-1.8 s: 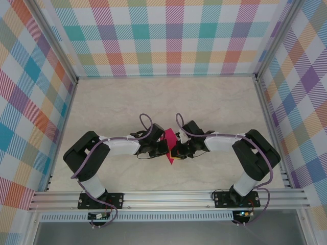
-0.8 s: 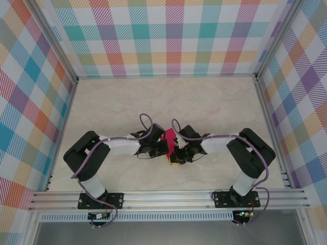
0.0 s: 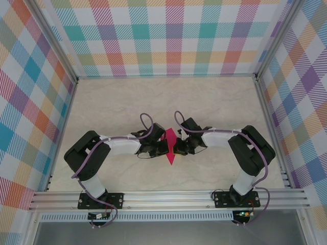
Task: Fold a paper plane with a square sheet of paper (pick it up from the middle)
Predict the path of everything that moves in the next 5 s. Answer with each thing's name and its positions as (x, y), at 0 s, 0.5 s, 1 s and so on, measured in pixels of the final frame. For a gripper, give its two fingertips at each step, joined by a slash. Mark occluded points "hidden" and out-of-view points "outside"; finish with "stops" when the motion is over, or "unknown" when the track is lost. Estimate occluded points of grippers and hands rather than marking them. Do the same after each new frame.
robot's left gripper: (167, 152)/(167, 152) (167, 152)/(167, 152) (167, 152)/(167, 152) (167, 152)/(167, 152) (167, 152)/(167, 152) (168, 149)/(169, 149) (173, 159)/(174, 159) (173, 160)/(173, 160) (169, 166)/(169, 166) (172, 158)/(172, 158) (172, 160)/(172, 160)
robot's right gripper: (174, 153)/(174, 153) (174, 145)/(174, 145) (176, 145)/(176, 145) (183, 135)/(183, 135) (174, 146)/(175, 146) stops

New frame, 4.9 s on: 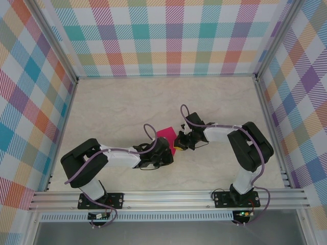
robot's left gripper: (172, 160)/(172, 160) (172, 160)/(172, 160) (171, 160)/(171, 160) (171, 160)/(171, 160) (171, 160)/(171, 160) (169, 154)/(176, 153) (170, 146)/(175, 145) (165, 148)/(167, 148) stops
robot's right gripper: (174, 147)/(174, 147) (173, 151)/(173, 151) (173, 153)/(173, 153) (176, 147)/(176, 147) (182, 132)/(182, 132) (185, 130)/(194, 134) (187, 134)/(199, 140) (181, 138)/(191, 145) (174, 139)/(182, 144) (171, 139)/(178, 143) (171, 139)/(177, 143)

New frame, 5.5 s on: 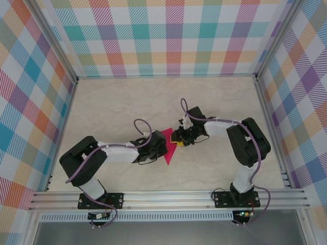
folded red paper: (168, 143) (172, 136) (177, 131) (178, 134) (177, 138) (176, 138) stops
robot's left gripper: (164, 149)/(165, 149) (160, 148)/(165, 146) (148, 138)/(161, 135) (148, 140)/(164, 140) (160, 143)/(172, 149) (168, 147)/(174, 151) stops
robot's right gripper: (170, 142)/(174, 144) (173, 143)/(173, 143) (182, 129)/(182, 129) (179, 135)/(179, 135) (180, 140)/(180, 140) (179, 140)/(179, 140) (178, 140)/(178, 140) (175, 133)/(180, 139) (177, 137)/(183, 141) (175, 139)/(180, 143) (174, 139)/(179, 143)

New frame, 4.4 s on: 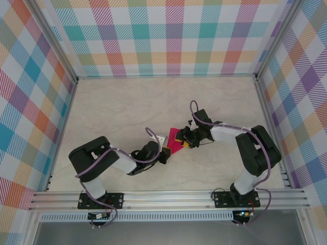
robot's left gripper: (169, 149)/(170, 150) (169, 149)/(171, 150) (167, 148)/(171, 148) (168, 148)/(170, 148) (160, 145)/(168, 144) (169, 144)/(171, 144) (173, 144)/(175, 143) (171, 146)/(172, 146) stops

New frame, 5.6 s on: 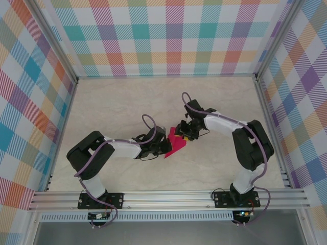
robot's right gripper: (176, 136)/(182, 138) (173, 139)/(174, 139) (172, 143)/(172, 143) (174, 141)/(174, 141) (180, 132)/(180, 132) (186, 121)/(186, 121) (183, 125)/(183, 125) (174, 142)/(174, 143) (173, 143)/(173, 143) (177, 135)/(177, 135) (185, 122)/(185, 123)

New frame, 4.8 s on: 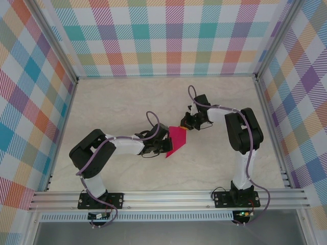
robot's left gripper: (171, 148)/(171, 148) (171, 148)/(171, 148) (171, 148)/(171, 148) (169, 147)/(171, 146) (172, 144)/(174, 144) (172, 151)/(172, 150) (171, 152)/(172, 151) (171, 152)/(172, 152) (171, 151)/(172, 151) (169, 155)/(169, 155) (168, 155)/(169, 155)
robot's right gripper: (181, 126)/(181, 126) (185, 125)/(185, 125) (174, 139)/(174, 139) stops

